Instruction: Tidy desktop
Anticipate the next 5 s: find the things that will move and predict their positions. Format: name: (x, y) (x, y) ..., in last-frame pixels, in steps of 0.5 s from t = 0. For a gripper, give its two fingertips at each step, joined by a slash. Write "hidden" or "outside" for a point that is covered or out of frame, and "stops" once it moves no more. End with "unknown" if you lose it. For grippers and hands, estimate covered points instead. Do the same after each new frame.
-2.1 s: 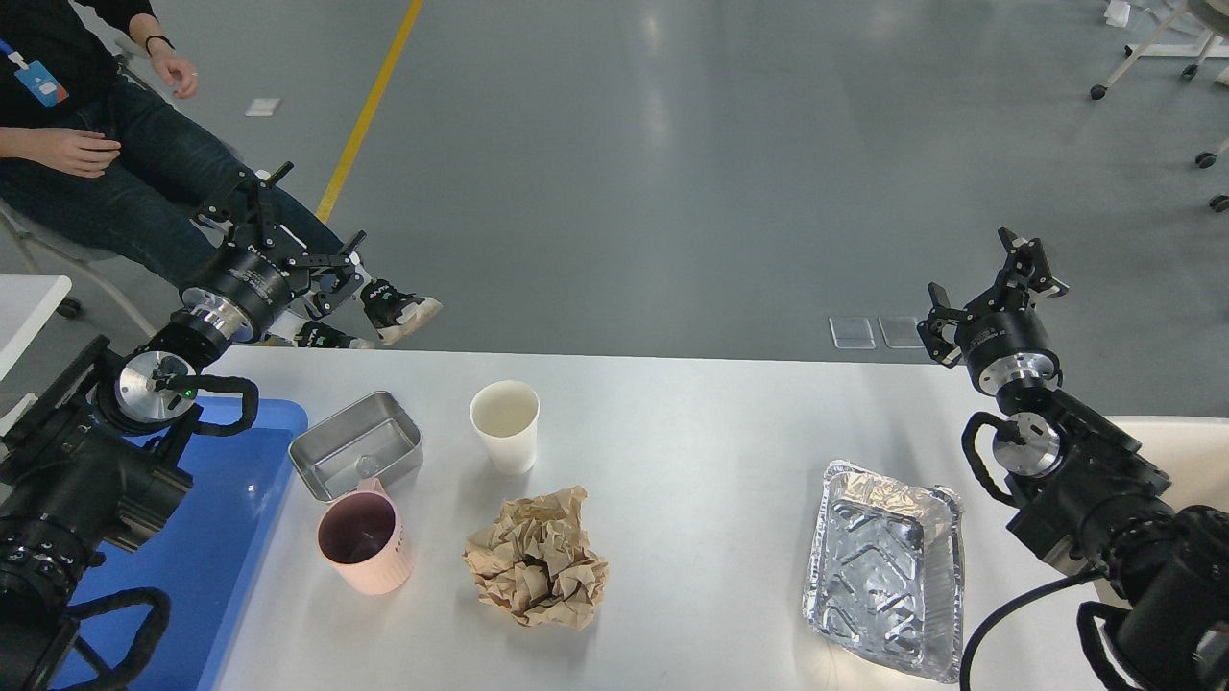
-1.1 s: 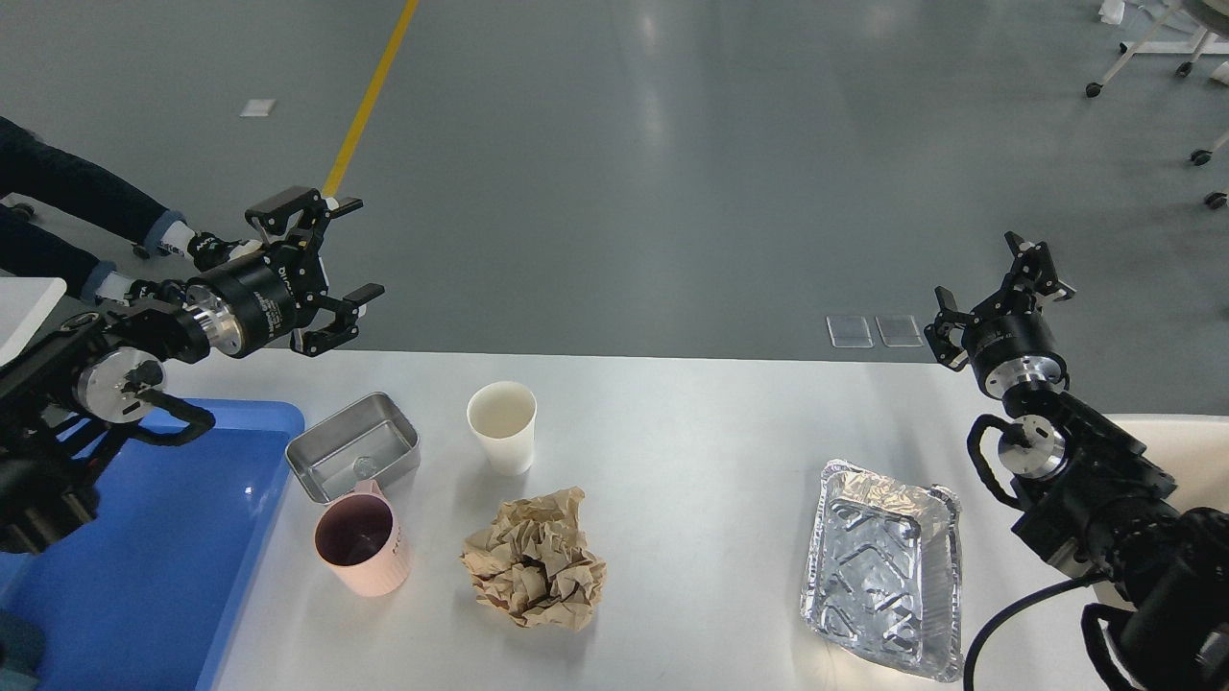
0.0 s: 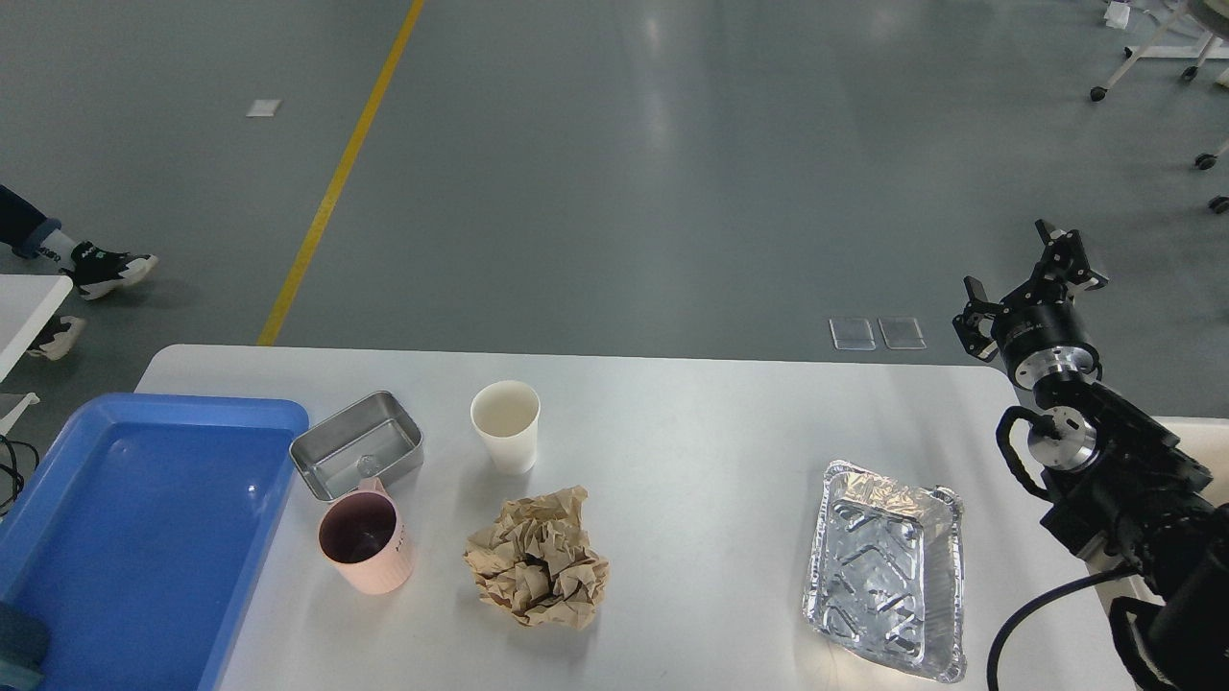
pink HOME mug: (365, 539) (365, 539) (365, 539) (365, 539) (365, 540) (367, 543) (370, 546) (285, 487) (102, 354) (6, 346) (9, 380)
robot's left gripper: outside outside (198, 481)/(131, 536) (339, 492)/(278, 532) (341, 523)/(290, 551) (354, 542)/(342, 547) (351, 546)/(351, 546) (277, 518)/(277, 518) (31, 346)/(31, 346) outside outside
robot's right gripper: (1036, 220)/(972, 272) (1035, 218)/(970, 270) (1043, 227)/(979, 279) (1059, 227)/(994, 280) (1065, 229)/(1000, 282) (1079, 234)/(1014, 287) (1089, 233)/(1023, 286) (1103, 229)/(1035, 282) (1112, 219)/(1044, 273) stops

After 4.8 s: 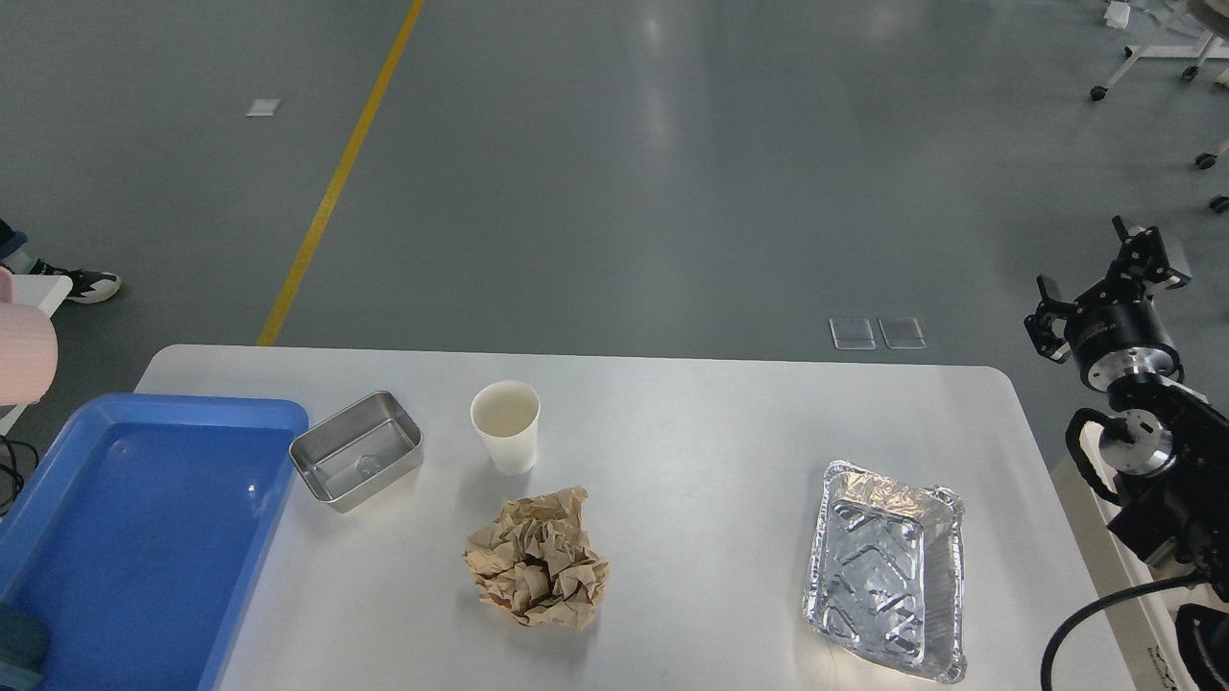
pink HOME mug: (8, 347) (11, 450) (16, 550) (47, 605) (72, 642) (102, 628) stops
robot's left gripper: outside outside outside outside (18, 659)/(17, 659) (58, 636)/(20, 650) (76, 605)/outside (55, 565)/outside outside outside (125, 415)/(56, 457)

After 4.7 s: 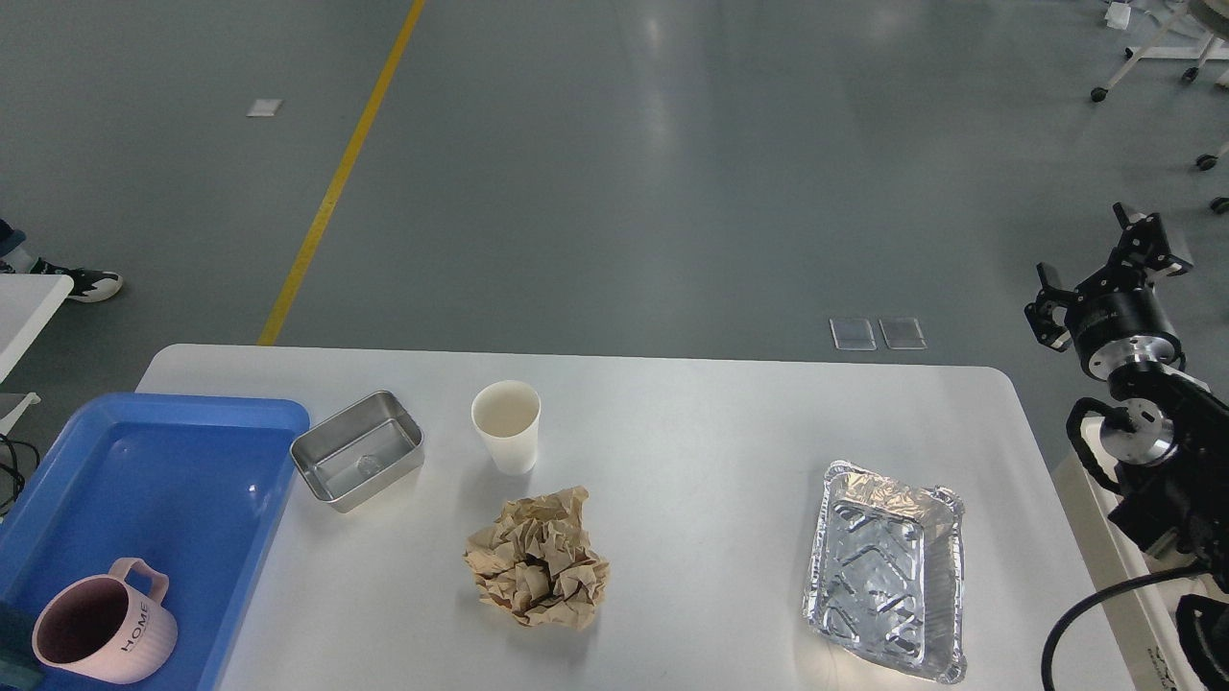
small steel container: (355, 449) (355, 449) (355, 449) (355, 449) (355, 451) (361, 454) (356, 456) (239, 443) (22, 402) (8, 395) (40, 404)
robot's left gripper: outside (209, 426)/(145, 467) (289, 433)/(235, 480) (335, 446)/(284, 491) (342, 468)/(317, 490) (331, 497)/(331, 497) (318, 506)/(318, 506) (203, 490)/(203, 490) outside outside (18, 476)/(18, 476)

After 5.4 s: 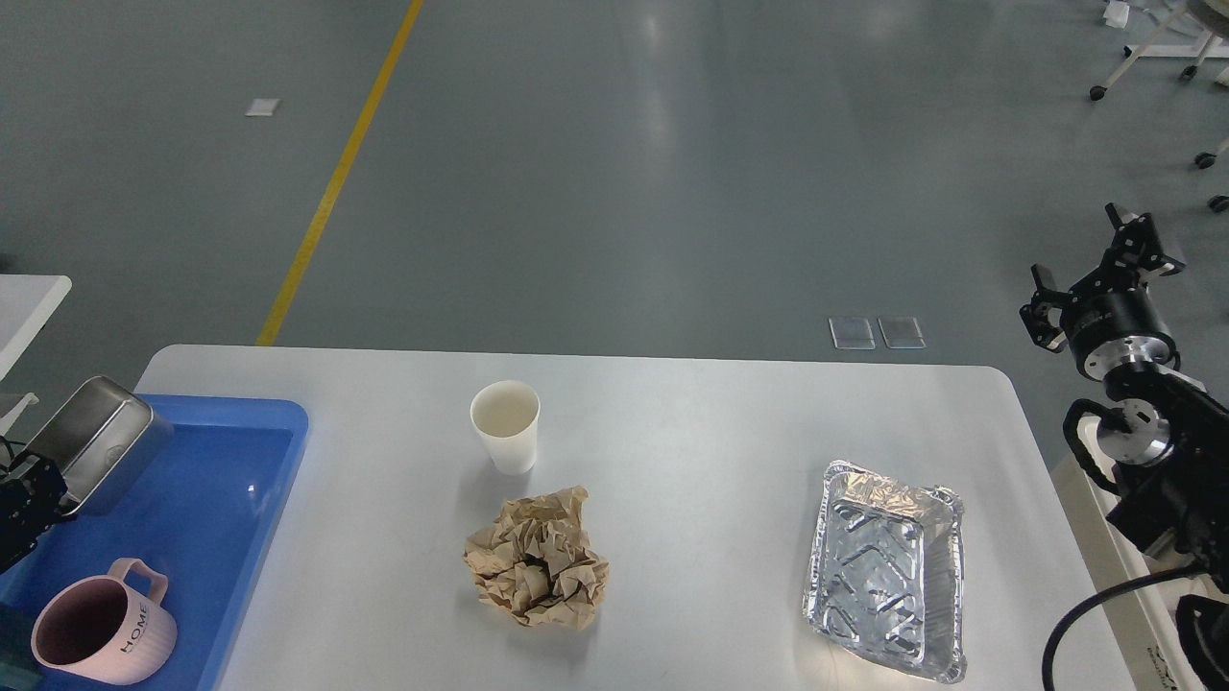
small steel container: (100, 445) (125, 462) (152, 470) stops
robot's left gripper: (65, 508)/(65, 508) (97, 523)/(96, 524) (136, 502)/(105, 555) (66, 370)/(35, 447) (202, 93)/(240, 182) (278, 150)/(361, 194) (264, 207)/(349, 230) (291, 250)/(371, 280) (322, 263)/(397, 300) (316, 266)/(390, 303) (347, 270)/(416, 315)
robot's right gripper: (1109, 204)/(1041, 260) (1109, 203)/(1041, 259) (1117, 202)/(1048, 258) (1129, 179)/(1057, 237) (1117, 175)/(1050, 234) (1102, 186)/(1039, 246) (1004, 197)/(957, 260) (903, 260)/(907, 322) (988, 282)/(1010, 343) (921, 410)/(962, 443) (1175, 497)/outside

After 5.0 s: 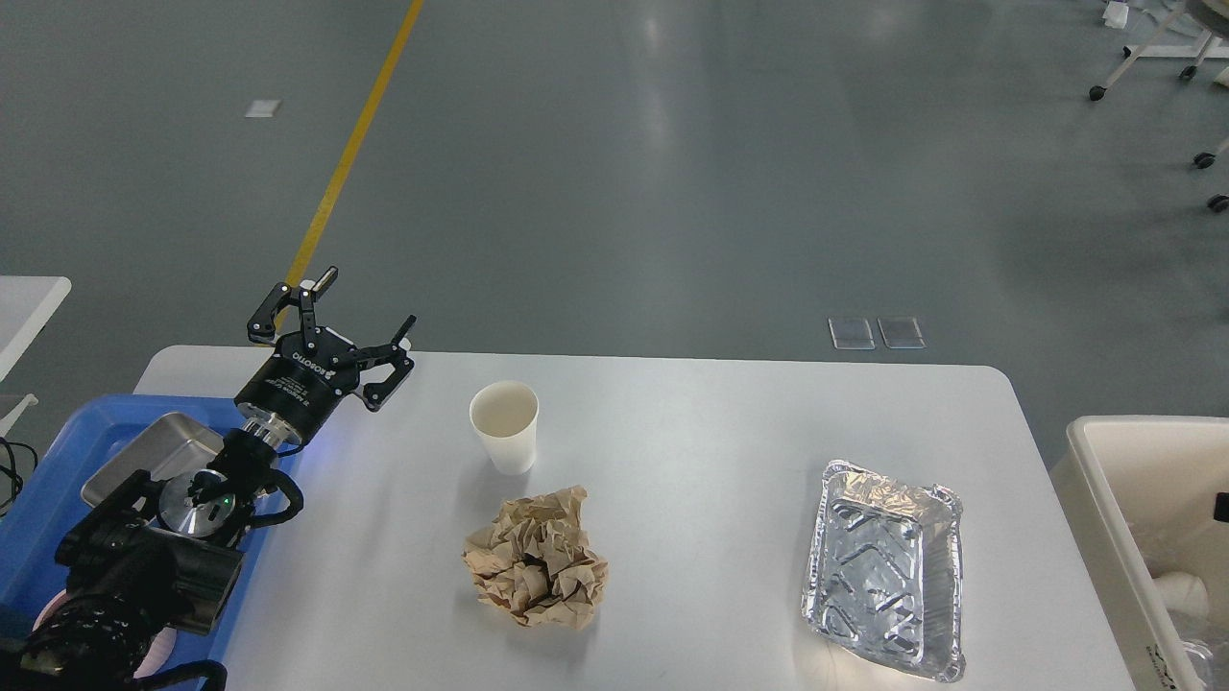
aluminium foil tray: (885, 570) (885, 570) (885, 570) (885, 570) (885, 570) (885, 570) (885, 570) (885, 553) (887, 543) (873, 536) (834, 525)
robot's left gripper: (347, 270)/(416, 314) (342, 276)/(409, 324) (341, 273)/(408, 320) (343, 271)/(409, 320) (325, 267)/(392, 316) (310, 268)/(377, 317) (302, 266)/(370, 315) (304, 266)/(371, 316) (304, 270)/(370, 320) stops
robot's right gripper: (1173, 496)/outside outside outside (1011, 663)/outside (904, 645)/outside (837, 619)/(875, 683) (844, 619)/(880, 684) (855, 590)/(889, 652) (892, 573)/(928, 631) (906, 585)/(912, 593) (896, 592)/(896, 592)

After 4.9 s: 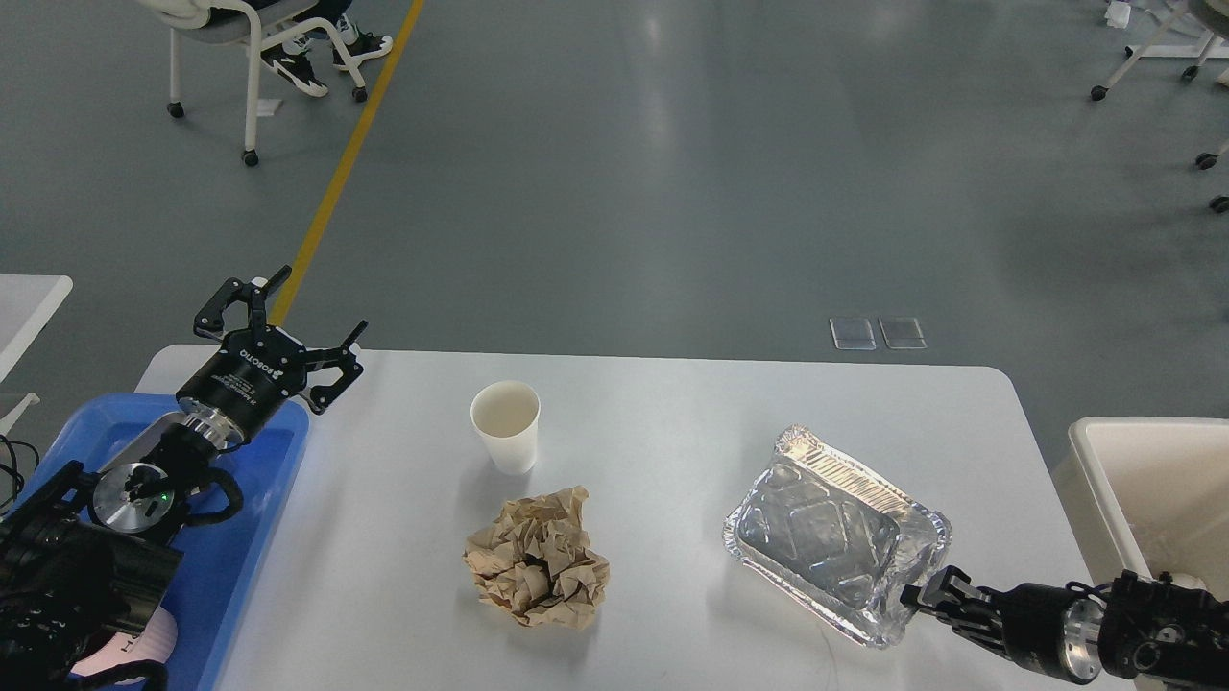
aluminium foil tray: (835, 537) (830, 469) (824, 400) (675, 475) (654, 509) (644, 508) (646, 488) (653, 468) (661, 447) (661, 435) (670, 425)
robot's left gripper: (300, 271)/(367, 321) (289, 269)/(357, 319) (283, 262)/(350, 315) (279, 272)/(340, 329) (274, 260)/(330, 322) (220, 237)/(284, 298) (273, 272)/(276, 344) (133, 349)/(80, 406) outside outside (70, 437)/outside
robot's right gripper: (898, 591)/(898, 591) (893, 582)/(893, 582) (893, 434)/(893, 434) (766, 471)/(766, 471) (739, 513)/(739, 513) (733, 510)/(733, 510) (736, 494)/(736, 494) (743, 469)/(743, 469) (752, 458)/(752, 458) (754, 448)/(754, 448) (760, 443)/(760, 443)

